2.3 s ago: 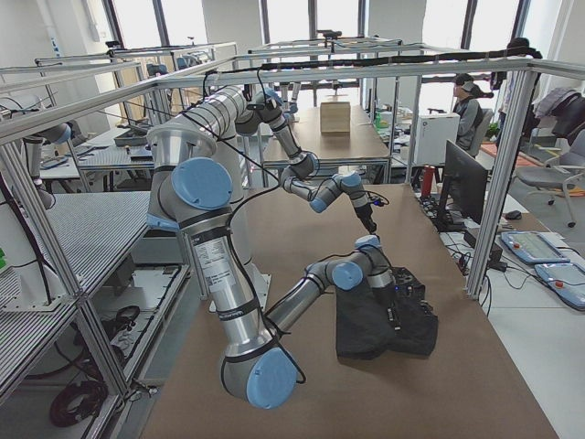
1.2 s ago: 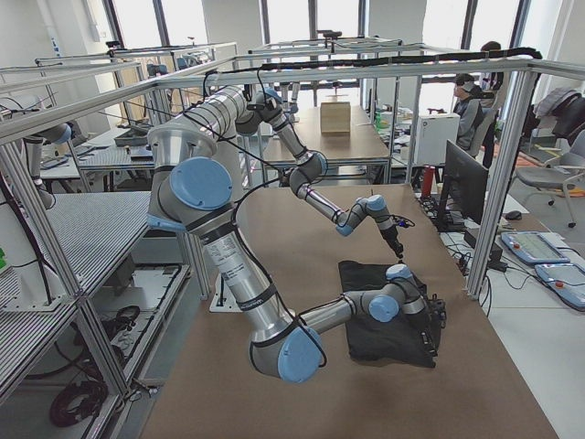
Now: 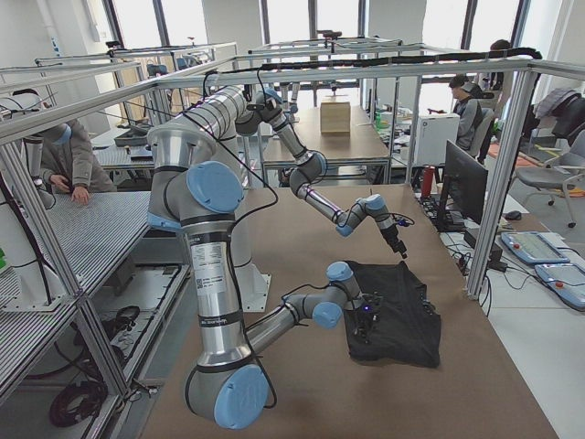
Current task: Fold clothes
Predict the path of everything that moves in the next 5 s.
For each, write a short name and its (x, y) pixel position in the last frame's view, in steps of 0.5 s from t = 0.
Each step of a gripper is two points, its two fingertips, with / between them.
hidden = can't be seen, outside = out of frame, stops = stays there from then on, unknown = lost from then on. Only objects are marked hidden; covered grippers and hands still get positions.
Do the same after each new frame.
black garment: (390, 312) (390, 312) (390, 312) (390, 312) (377, 313) (356, 315) (335, 316) (333, 317) (333, 317) (334, 317) (339, 314)
left gripper: (365, 344)/(369, 340) (357, 352)/(361, 349) (349, 360)/(352, 357) (346, 363)/(349, 361) (328, 351)/(330, 350) (299, 334)/(301, 332) (270, 317)/(273, 315) (266, 321)/(271, 317) (303, 323)/(308, 319) (334, 324)/(340, 320) (337, 323)/(343, 320)
right gripper: (403, 259)/(407, 256) (404, 258)/(408, 255) (405, 257)/(409, 255) (406, 257)/(409, 254) (406, 257)/(409, 254) (405, 257)/(409, 255) (405, 257)/(409, 255) (403, 256)/(407, 254) (375, 258)/(379, 256) (353, 260)/(357, 258) (363, 259)/(366, 257)

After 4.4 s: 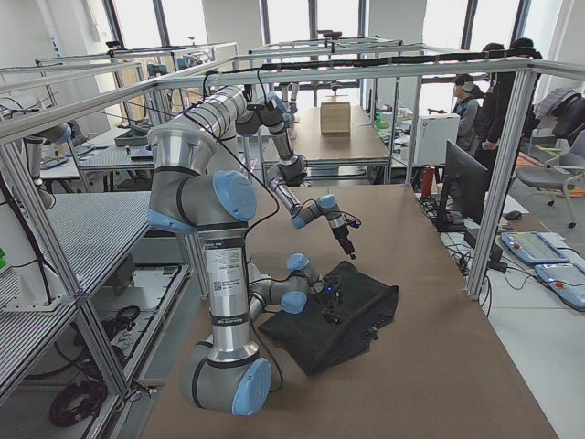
black garment: (333, 317) (338, 314) (343, 311) (349, 309) (364, 306) (377, 304) stops
left gripper: (334, 324)/(339, 320) (337, 323)/(342, 320) (340, 323)/(346, 320) (342, 322)/(349, 319) (343, 322)/(349, 320) (343, 322)/(349, 319) (344, 317)/(351, 315) (336, 316)/(343, 313) (327, 316)/(333, 313) (317, 316)/(322, 313) (314, 317)/(318, 313)
right gripper: (352, 260)/(356, 258) (361, 259)/(365, 257) (371, 259)/(374, 257) (380, 258)/(383, 256) (406, 260)/(408, 258) (427, 262)/(430, 260) (428, 266)/(432, 264) (426, 266)/(431, 263) (425, 265)/(429, 262) stops

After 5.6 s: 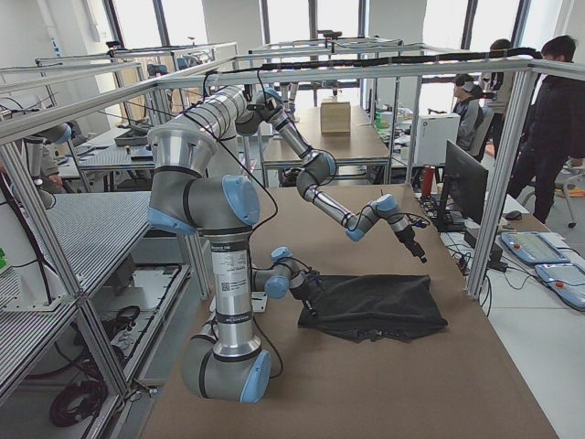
left gripper: (313, 317)/(317, 315) (314, 316)/(317, 313) (312, 324)/(315, 322) (309, 333)/(312, 331) (319, 333)/(322, 330) (330, 331)/(334, 328) (341, 330)/(346, 327) (352, 338)/(357, 334) (360, 342)/(365, 338) (372, 342)/(376, 338) (386, 339)/(391, 336)

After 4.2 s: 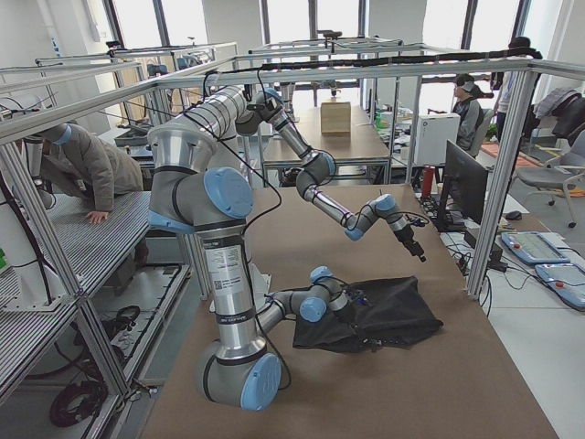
left gripper: (363, 343)/(367, 339) (377, 341)/(382, 337) (391, 338)/(396, 335) (402, 332)/(407, 329) (406, 327)/(410, 324) (400, 327)/(404, 325) (397, 333)/(400, 330) (393, 339)/(396, 336) (387, 342)/(391, 340) (364, 328)/(370, 326) (336, 329)/(343, 327)

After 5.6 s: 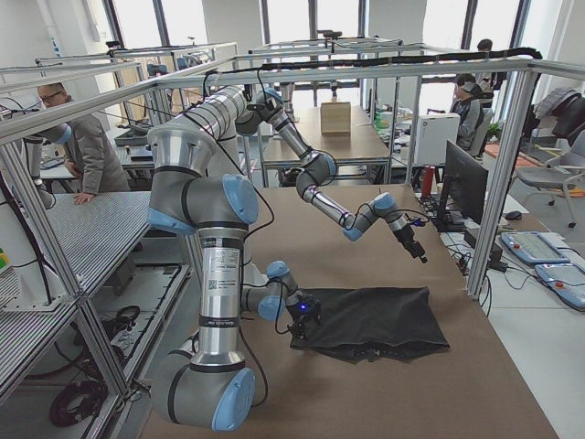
left gripper: (299, 339)/(306, 337) (296, 343)/(302, 340) (293, 345)/(298, 343) (295, 339)/(299, 337) (297, 332)/(300, 330) (299, 326)/(302, 324) (301, 326)/(304, 325) stops
right gripper: (423, 263)/(428, 261) (423, 264)/(427, 261) (420, 264)/(425, 262) (398, 265)/(405, 264) (375, 266)/(385, 266) (352, 266)/(364, 268) (331, 274)/(340, 275) (309, 283)/(315, 282) (300, 286)/(306, 285) stops

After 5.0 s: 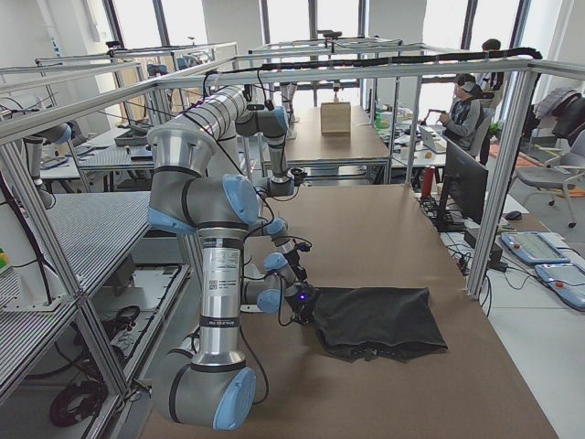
black garment: (375, 321) (375, 321) (375, 321) (374, 320) (373, 320) (376, 319) (383, 320) (390, 321) (400, 325) (410, 329) (410, 329)
left gripper: (305, 326)/(308, 324) (305, 326)/(308, 324) (305, 325)/(308, 324) (305, 324)/(307, 322) (304, 323)/(307, 321) (314, 321)/(316, 319) (336, 319)/(338, 317) (360, 321)/(363, 319) (388, 332)/(393, 330) (417, 344)/(423, 340) (422, 342)/(429, 338)
right gripper: (303, 287)/(308, 285) (304, 288)/(308, 286) (304, 287)/(307, 287) (303, 281)/(306, 280) (302, 274)/(305, 273) (314, 267)/(317, 266) (341, 258)/(344, 256) (367, 254)/(370, 253) (388, 263)/(393, 263) (409, 272)/(417, 273) (410, 270)/(421, 272)

